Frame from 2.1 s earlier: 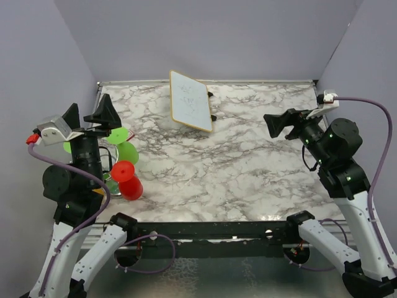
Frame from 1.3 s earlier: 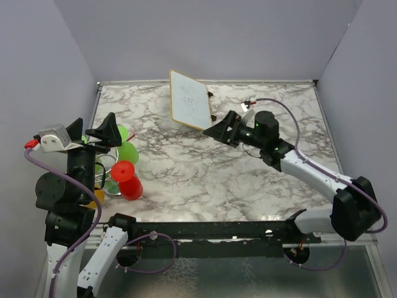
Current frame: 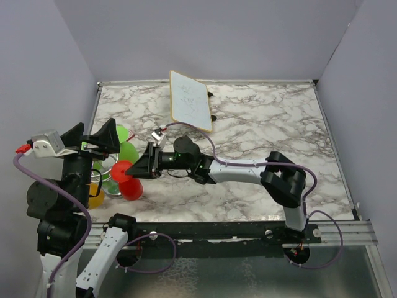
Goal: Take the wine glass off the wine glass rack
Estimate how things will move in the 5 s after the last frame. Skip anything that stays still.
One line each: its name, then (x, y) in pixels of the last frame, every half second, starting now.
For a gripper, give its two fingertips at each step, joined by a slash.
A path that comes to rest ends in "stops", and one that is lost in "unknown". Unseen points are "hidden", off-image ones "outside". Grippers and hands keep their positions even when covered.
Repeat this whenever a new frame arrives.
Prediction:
red wine glass: (128, 182) (128, 182) (128, 181) (128, 182) (135, 185) (161, 176) (192, 152) (195, 158) (198, 154) (196, 158) (193, 140)
robot's left gripper: (83, 121)/(112, 117) (83, 121)/(112, 117) (84, 121)/(112, 117) (84, 122)/(112, 117) (84, 122)/(113, 117) (84, 122)/(113, 117) (103, 116)/(129, 115) (160, 116)/(177, 120) (182, 144)/(191, 148) (185, 149)/(190, 150) (183, 139)/(183, 139)
robot's right gripper: (126, 174)/(129, 176) (126, 176)/(128, 177) (127, 176)/(127, 177) (128, 178)/(129, 179) (136, 186)/(136, 187) (165, 183)/(166, 182) (204, 176)/(204, 175) (216, 174)/(215, 174) (217, 167)/(217, 167) (218, 168)/(218, 167) (216, 174)/(211, 162)

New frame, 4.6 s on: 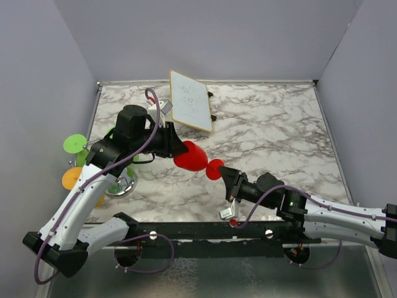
red wine glass: (195, 159) (192, 136) (198, 123) (218, 127) (228, 128) stops
robot's left gripper: (185, 149)/(188, 149) (181, 134)/(182, 134) (183, 119)/(184, 119) (208, 124)/(209, 124) (220, 120)/(220, 120) (218, 120)/(222, 121) (210, 106)/(229, 110) (164, 113)/(190, 120) (132, 124)/(157, 129) (127, 128)/(152, 133) (121, 130)/(145, 135)
robot's right gripper: (218, 168)/(218, 167) (214, 173)/(211, 160) (232, 140)/(252, 125) (278, 94)/(300, 103) (270, 100)/(290, 111) (271, 105)/(288, 119) (277, 105)/(296, 119) (265, 109)/(283, 115) (237, 102)/(246, 103) (167, 114)/(177, 120) (133, 131)/(143, 140)

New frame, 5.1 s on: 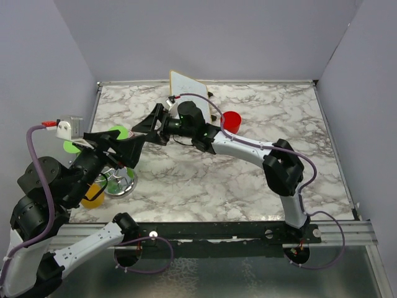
green wine glass: (125, 148) (125, 148) (125, 148) (124, 147) (124, 145) (127, 137) (144, 111) (192, 86) (228, 96) (228, 128) (224, 148)
robot's left gripper: (120, 130)/(145, 135) (119, 129)/(143, 134) (119, 129)/(143, 133) (119, 129)/(143, 133) (120, 130)/(143, 133) (120, 130)/(144, 134) (121, 131)/(144, 134) (122, 131)/(146, 134) (135, 128)/(160, 131) (157, 121)/(182, 125) (195, 127)/(213, 133)
robot's right gripper: (132, 131)/(142, 140) (123, 131)/(129, 138) (121, 134)/(123, 136) (122, 136)/(122, 137) (123, 133)/(123, 134) (125, 128)/(126, 129) (143, 112)/(144, 113) (183, 88)/(183, 88) (236, 116)/(237, 114) (236, 154)/(236, 154) (240, 170)/(239, 169)

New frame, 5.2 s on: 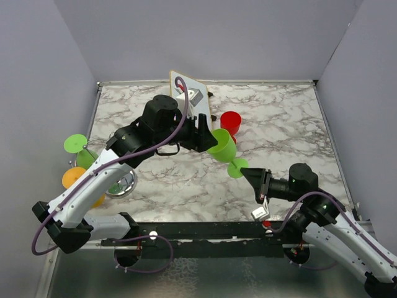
green wine glass: (226, 150) (222, 153) (203, 134) (204, 135) (211, 141) (217, 143) stops
robot's left gripper: (206, 138)/(217, 142) (211, 145)/(211, 145) (188, 126)/(188, 126) (189, 129)/(190, 129) (201, 135)/(201, 136) (208, 136)/(208, 136) (207, 133)/(210, 134) (197, 118)/(213, 123) (168, 114)/(194, 122) (121, 117)/(151, 122) (103, 123)/(135, 126)
robot's right gripper: (240, 171)/(240, 170) (241, 172)/(240, 170) (237, 168)/(240, 153) (249, 114)/(269, 110) (265, 107)/(287, 113) (260, 107)/(282, 113) (259, 108)/(281, 113) (260, 110)/(281, 116) (259, 109)/(280, 113) (236, 101)/(251, 103) (176, 128)/(188, 124)

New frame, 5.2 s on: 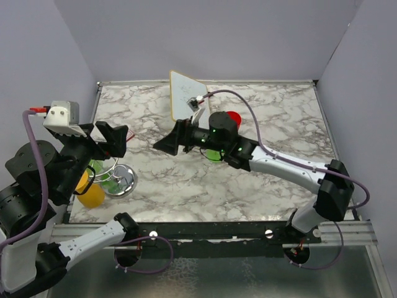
orange wine glass: (86, 189) (86, 189) (86, 189) (86, 189) (86, 189) (86, 189) (86, 189) (88, 189) (95, 188) (106, 186) (119, 182)
green wine glass: (84, 155) (84, 155) (84, 155) (84, 155) (84, 155) (84, 155) (84, 155) (83, 156) (83, 160) (85, 165) (87, 171)
robot's left gripper: (95, 123)/(127, 126) (90, 126)/(122, 128) (87, 126)/(119, 128) (88, 127)/(120, 128) (90, 127)/(122, 129) (91, 128)/(123, 129) stops
robot's right gripper: (154, 146)/(167, 141) (130, 186)/(144, 174) (112, 181)/(128, 167) (111, 171)/(126, 158) (107, 172)/(122, 158) (107, 179)/(122, 163) (111, 174)/(125, 160) (113, 172)/(126, 158) (118, 167)/(131, 153) (124, 159)/(137, 146) (130, 150)/(143, 137)

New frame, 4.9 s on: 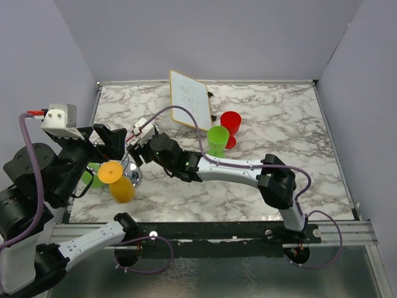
orange wine glass: (118, 183) (123, 181) (123, 181) (123, 181) (124, 181) (125, 181) (123, 182) (119, 182) (124, 184) (144, 181) (165, 161)
robot's left gripper: (94, 127)/(125, 129) (94, 127)/(126, 129) (96, 127)/(128, 129) (98, 127)/(128, 129) (99, 127)/(129, 130) (100, 128)/(130, 130) (100, 128)/(130, 130) (100, 128)/(130, 130) (102, 128)/(132, 131) (103, 127)/(133, 130) (108, 126)/(138, 129)
robot's right gripper: (129, 151)/(142, 138) (133, 147)/(148, 132) (142, 155)/(157, 141) (131, 172)/(139, 172) (122, 170)/(128, 174) (120, 168)/(123, 170) (121, 169)/(122, 170) (121, 173)/(122, 174) (128, 178)/(129, 178) (147, 188)/(148, 187) (191, 190)/(191, 189)

